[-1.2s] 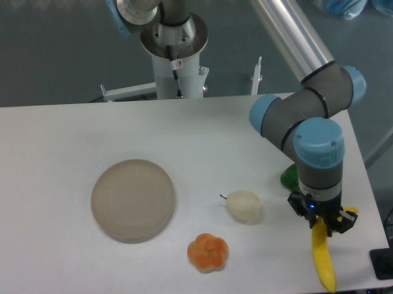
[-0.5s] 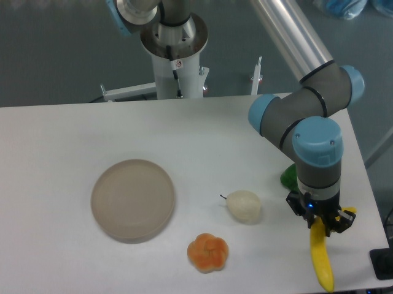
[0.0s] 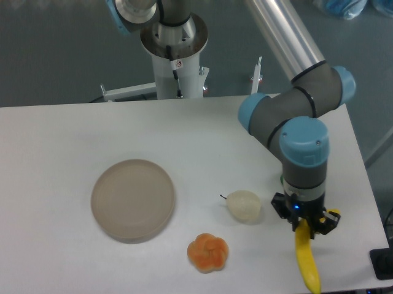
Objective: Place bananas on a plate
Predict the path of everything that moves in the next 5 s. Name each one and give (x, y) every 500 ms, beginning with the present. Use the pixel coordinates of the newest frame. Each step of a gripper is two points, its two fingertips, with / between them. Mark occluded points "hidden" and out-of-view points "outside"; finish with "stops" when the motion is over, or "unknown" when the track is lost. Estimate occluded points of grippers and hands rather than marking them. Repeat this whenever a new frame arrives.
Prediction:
yellow banana: (308, 250) (271, 225) (228, 204) (169, 198) (139, 194) (131, 195) stops
gripper: (314, 237)/(302, 232) (284, 217)/(271, 213) (232, 188)/(220, 184) (169, 186)/(157, 183) (144, 181)/(134, 177) (138, 184)/(130, 180) (139, 183)/(130, 179) (138, 183)/(129, 178) (138, 183)/(129, 178) (140, 183)/(128, 177) (150, 189)/(123, 176)

